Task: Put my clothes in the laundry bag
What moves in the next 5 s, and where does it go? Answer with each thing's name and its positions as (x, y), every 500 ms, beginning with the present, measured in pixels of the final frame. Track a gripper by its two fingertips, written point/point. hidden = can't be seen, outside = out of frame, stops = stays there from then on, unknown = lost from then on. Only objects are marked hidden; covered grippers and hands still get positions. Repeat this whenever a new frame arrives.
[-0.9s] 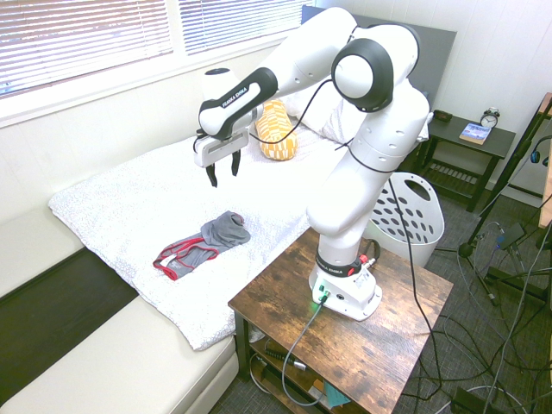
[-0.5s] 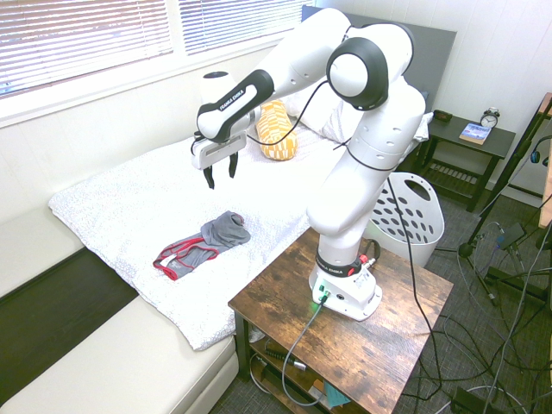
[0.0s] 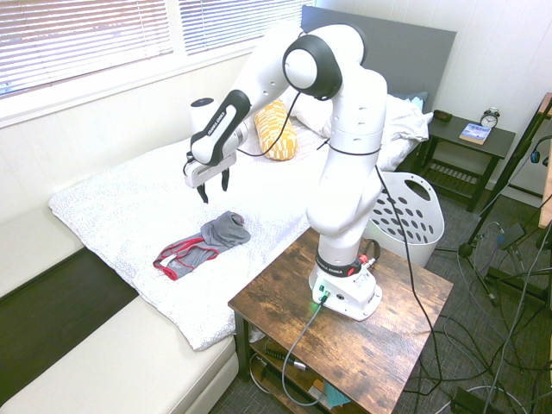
gray garment with red trim: (204, 244) (204, 244) (204, 244) (204, 244) (204, 245) (205, 245) (205, 244) (205, 244) (205, 243) (211, 227) (244, 172)
robot gripper: (206, 204)/(225, 191) (202, 230)/(219, 216) (201, 246)/(215, 231) (204, 251)/(215, 234) (210, 249)/(221, 232) (215, 246)/(223, 233) (217, 242)/(222, 236) (217, 240)/(220, 238) (213, 235)/(216, 232) (216, 199)/(220, 196) (244, 116)/(247, 113)

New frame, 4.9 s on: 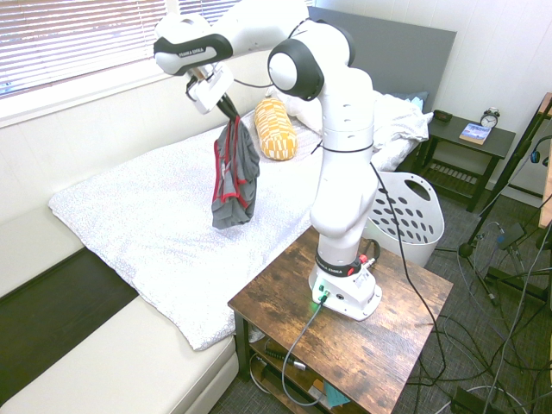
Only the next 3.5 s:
gray garment with red trim: (235, 175) (300, 149) (339, 134) hidden hidden hidden hidden hidden
robot gripper: (235, 121)/(238, 118) (303, 82)/(307, 80) (352, 77)/(357, 74) (373, 120)/(380, 117) (394, 164)/(403, 161) (384, 179)/(398, 174) (316, 161)/(332, 152) (267, 151)/(281, 141)

